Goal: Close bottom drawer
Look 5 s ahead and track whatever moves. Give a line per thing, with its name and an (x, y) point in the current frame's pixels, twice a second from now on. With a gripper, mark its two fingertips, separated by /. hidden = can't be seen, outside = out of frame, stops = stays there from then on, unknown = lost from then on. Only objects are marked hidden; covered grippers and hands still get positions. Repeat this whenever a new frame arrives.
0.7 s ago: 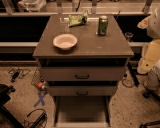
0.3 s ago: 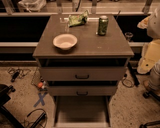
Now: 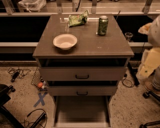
white robot gripper with yellow fingers: (138, 31)/(138, 77) (141, 54)/(139, 101) (139, 74)/(135, 116) (133, 89)/(129, 125) (128, 100)/(125, 126) (122, 110)/(121, 127) (115, 127)/(116, 127) outside outside outside outside

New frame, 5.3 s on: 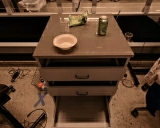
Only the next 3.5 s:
grey drawer with black handle: (82, 114) (82, 113) (82, 112) (82, 107) (82, 105) (82, 104) (82, 103) (82, 102)
white robot gripper with yellow fingers: outside outside (100, 127)/(100, 127) (95, 122)/(95, 124) (92, 117)/(92, 118) (91, 113)/(91, 115) (91, 109)/(91, 111) (92, 106)/(92, 108)

